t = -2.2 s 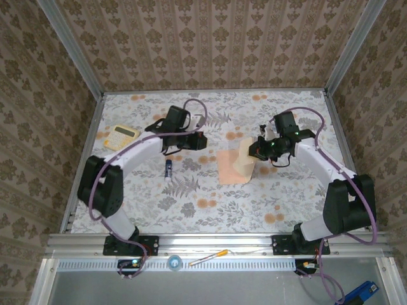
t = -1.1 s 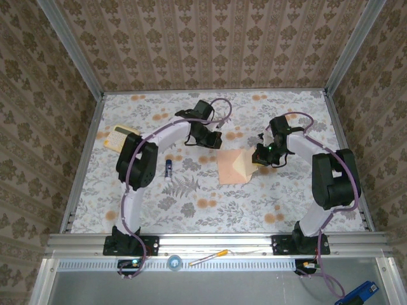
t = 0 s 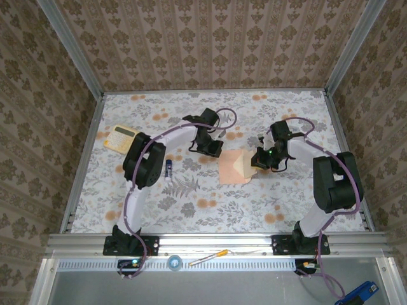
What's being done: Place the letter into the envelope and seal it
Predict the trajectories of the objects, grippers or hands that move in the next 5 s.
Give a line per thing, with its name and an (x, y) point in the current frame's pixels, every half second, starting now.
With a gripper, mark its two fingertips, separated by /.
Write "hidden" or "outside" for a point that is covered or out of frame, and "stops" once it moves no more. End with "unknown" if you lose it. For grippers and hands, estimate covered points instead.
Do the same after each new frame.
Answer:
robot's right gripper: (252, 166)/(252, 166) (252, 166)/(252, 166) (251, 169)/(251, 169) (251, 169)/(251, 169) (257, 161)/(257, 161) (257, 157)/(257, 157) (254, 161)/(255, 161) (254, 158)/(254, 158) (252, 163)/(252, 163) (252, 165)/(252, 166) (252, 167)/(253, 167)

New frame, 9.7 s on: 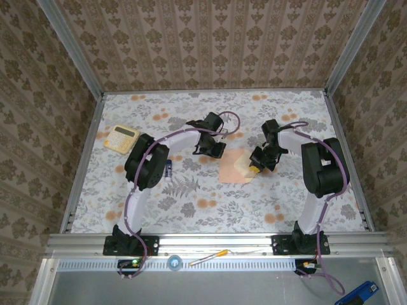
robot's right gripper: (252, 170)/(252, 170) (250, 167)/(251, 167) (248, 168)/(248, 168) (241, 168)/(242, 168) (240, 166)/(240, 166) (239, 165)/(239, 165) (240, 162)/(243, 164) (243, 163)/(243, 164) (243, 165)/(243, 165) (238, 164)/(239, 164) (238, 165)/(239, 166)

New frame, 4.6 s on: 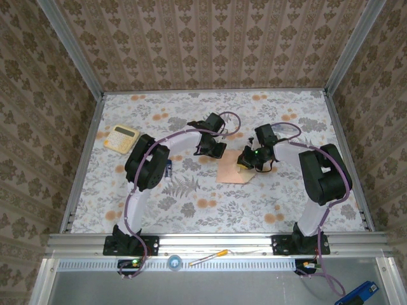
robot's right gripper: (237, 164)/(238, 164) (239, 166)/(241, 167) (243, 163)/(246, 165) (240, 166)/(243, 168) (240, 164)/(243, 166) (240, 160)/(244, 163) (239, 158)/(243, 160) (237, 157)/(242, 159) (239, 156)/(244, 158) (238, 156)/(244, 159) (234, 156)/(240, 159)

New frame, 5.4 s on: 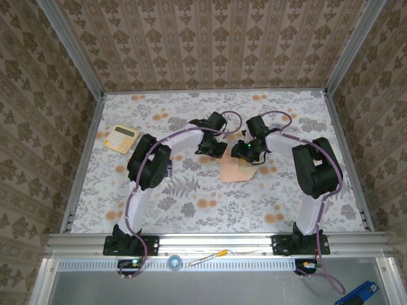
robot's left gripper: (219, 157)/(219, 157) (217, 156)/(221, 158) (212, 157)/(221, 160) (202, 147)/(219, 153) (173, 139)/(194, 142) (157, 147)/(179, 145) (154, 153)/(175, 149) (150, 170)/(171, 167) (154, 171)/(170, 170) (160, 170)/(169, 170) (164, 169)/(168, 169)
robot's right gripper: (233, 156)/(239, 158) (242, 149)/(248, 152) (247, 153)/(255, 156) (244, 151)/(253, 155) (233, 152)/(242, 156) (228, 151)/(237, 155) (221, 152)/(230, 155) (208, 154)/(227, 156) stops

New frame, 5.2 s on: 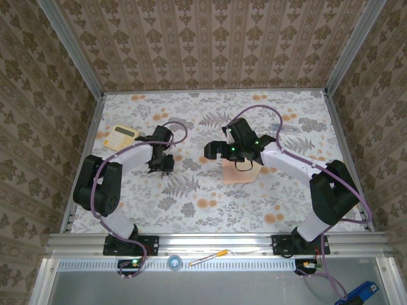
blue glue stick: (166, 169) (170, 166) (187, 160) (198, 156) (199, 157) (200, 157) stops
robot's left gripper: (164, 169)/(169, 169) (167, 167)/(170, 167) (187, 159)/(189, 159) (196, 155)/(198, 156) (199, 155)/(200, 156) (200, 156)/(201, 157) stops
robot's right gripper: (207, 153)/(226, 155) (210, 153)/(229, 155) (226, 144)/(243, 150) (223, 147)/(238, 153) (212, 145)/(224, 150) (206, 147)/(215, 151) (204, 146)/(210, 149) (203, 146)/(207, 148) (204, 146)/(206, 148) (206, 144)/(208, 146) (207, 144)/(210, 145)

